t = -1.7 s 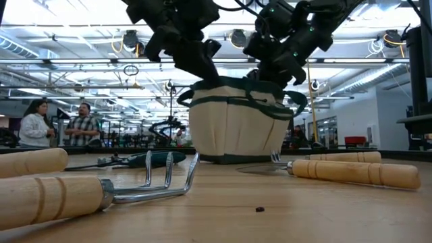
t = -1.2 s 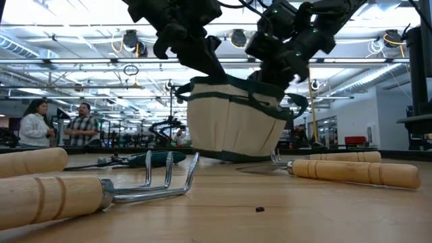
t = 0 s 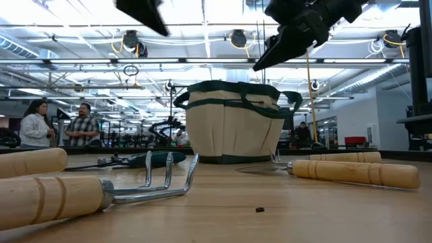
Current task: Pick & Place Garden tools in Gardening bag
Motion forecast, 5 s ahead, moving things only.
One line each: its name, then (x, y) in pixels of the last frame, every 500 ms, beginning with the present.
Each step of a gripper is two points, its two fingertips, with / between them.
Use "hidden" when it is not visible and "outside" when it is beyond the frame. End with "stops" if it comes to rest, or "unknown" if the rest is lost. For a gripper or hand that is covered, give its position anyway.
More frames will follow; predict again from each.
narrow wooden-handled trowel: (22, 164) (22, 164) (22, 164) (22, 164) (22, 164) (20, 165) (19, 164) (22, 165) (45, 146) (139, 62) (206, 27)
robot's left gripper: (164, 37)/(159, 34) (137, 76)/(133, 74) (131, 100)/(126, 91) (111, 102)/(94, 82) (74, 149)/(47, 131) (56, 158)/(24, 141) (43, 160)/(6, 144) (36, 195)/outside (77, 165)/(66, 160) (201, 9)/(196, 2) outside
robot's right gripper: (260, 66)/(256, 68) (266, 66)/(262, 68) (266, 68)/(262, 71) (265, 75)/(262, 77) (265, 75)/(261, 77) (257, 66)/(255, 69) (257, 66)/(254, 68) (257, 66)/(254, 68) (257, 66)/(254, 68) (257, 66)/(254, 68) (261, 82)/(258, 83)

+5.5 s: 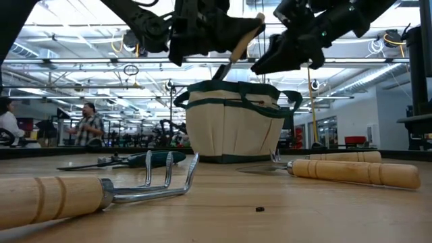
narrow wooden-handled trowel: (235, 53) (234, 53) (231, 55) (233, 62) (232, 68) (231, 63) (238, 35) (244, 26) (252, 45) (250, 82) (248, 87)
robot's left gripper: (262, 25)/(258, 21) (260, 27)/(256, 24) (262, 30)/(258, 25) (266, 38)/(264, 33) (264, 62)/(263, 57) (267, 58)/(267, 54) (272, 19)/(271, 13) outside (285, 13)/(286, 8) (282, 69)/(285, 64) (282, 67)/(286, 64)
robot's right gripper: (257, 71)/(254, 69) (254, 39)/(250, 35) (263, 34)/(258, 29) (266, 34)/(260, 26) (275, 59)/(269, 55) (276, 45)/(276, 37) (280, 41)/(277, 36) (267, 25)/(266, 25) (273, 67)/(269, 65) (277, 79)/(273, 76) (277, 83)/(273, 79)

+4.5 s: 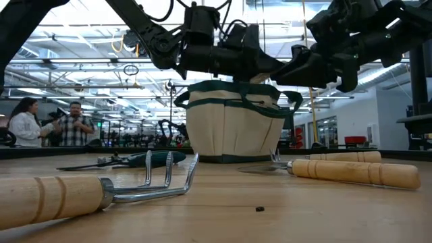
beige canvas gardening bag with green trim: (236, 122) (236, 122) (236, 122) (233, 121) (221, 121) (214, 121) (211, 122) stops
narrow wooden-handled trowel: (250, 82) (248, 87) (242, 88) (235, 92) (227, 103) (225, 111) stops
robot's left gripper: (282, 69)/(285, 64) (282, 67)/(286, 64) (259, 63)/(265, 62) (250, 62)/(257, 61) (250, 85)/(256, 84) (248, 98)/(253, 97) (243, 110)/(248, 109) (235, 84)/(245, 80) (203, 54)/(206, 50) (171, 24)/(171, 20) (153, 29)/(153, 26)
robot's right gripper: (277, 79)/(273, 76) (277, 83)/(273, 79) (277, 87)/(274, 84) (275, 84)/(275, 84) (272, 73)/(272, 73) (273, 75)/(273, 75) (273, 75)/(273, 75) (273, 74)/(273, 74) (272, 71)/(272, 71) (273, 40)/(270, 42) (243, 36)/(240, 41)

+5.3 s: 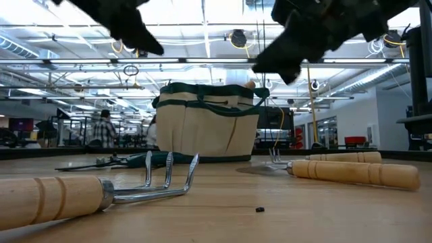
wide wooden-handled trowel: (331, 173) (331, 173) (331, 173) (320, 170) (291, 128) (260, 64) (243, 58) (231, 79) (230, 80) (232, 79) (228, 84)
robot's left gripper: (164, 54)/(163, 52) (166, 64)/(166, 61) (169, 60)/(169, 57) (168, 63)/(169, 59) (169, 62)/(168, 60) (178, 72)/(175, 70) (187, 87)/(186, 88) (187, 87)/(187, 87) (188, 80)/(188, 80) (195, 83)/(193, 86) (195, 99)/(194, 100)
robot's right gripper: (256, 61)/(254, 68) (313, 112)/(306, 125) (315, 137)/(306, 145) (323, 175)/(317, 172) (313, 158)/(310, 156) (256, 36)/(254, 38) (252, 62)/(250, 62) (243, 85)/(240, 82) (247, 78)/(245, 75) stops

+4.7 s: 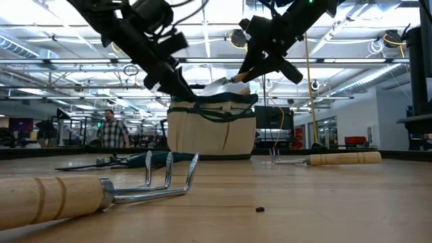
wide wooden-handled trowel: (232, 80) (225, 86) (219, 91) (213, 101) (214, 106) (213, 107) (211, 109) (210, 109) (210, 109) (210, 113) (214, 93)
robot's left gripper: (194, 97)/(193, 100) (199, 93)/(199, 93) (201, 90)/(201, 90) (198, 95)/(198, 95) (196, 97)/(196, 97) (193, 99)/(194, 99) (194, 72)/(193, 72) (208, 58)/(209, 56) (218, 85)/(220, 83) (219, 102)/(221, 101) (223, 78)/(225, 77)
robot's right gripper: (247, 80)/(244, 76) (242, 86)/(239, 83) (222, 104)/(219, 100) (226, 103)/(218, 92) (243, 83)/(238, 75) (253, 89)/(248, 85) (254, 88)/(250, 84) (260, 99)/(257, 96) (255, 102)/(256, 99) stops

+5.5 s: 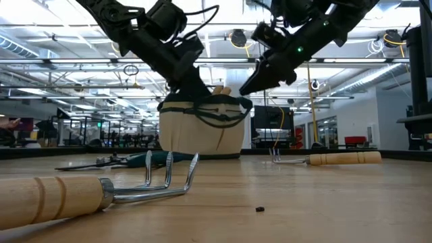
beige canvas gardening bag with green trim: (203, 126) (203, 126) (203, 126) (203, 126) (203, 126) (205, 126) (208, 124) (211, 123) (214, 121) stops
narrow wooden-handled trowel: (210, 115) (210, 115) (210, 115) (209, 115) (209, 115) (209, 114) (210, 111) (213, 108) (215, 106) stops
robot's left gripper: (212, 100)/(214, 99) (211, 101)/(212, 100) (211, 101)/(212, 101) (210, 99)/(213, 98) (197, 86)/(198, 86) (202, 91)/(203, 93) (208, 84)/(209, 84) (220, 69)/(220, 67) (228, 89)/(228, 89) (220, 78)/(220, 77) (222, 70)/(221, 69)
robot's right gripper: (245, 93)/(245, 91) (245, 93)/(243, 91) (244, 95)/(238, 86) (243, 104)/(238, 97) (241, 105)/(237, 98) (237, 99)/(237, 99) (237, 88)/(237, 87) (239, 74)/(239, 74) (243, 77)/(243, 76) stops

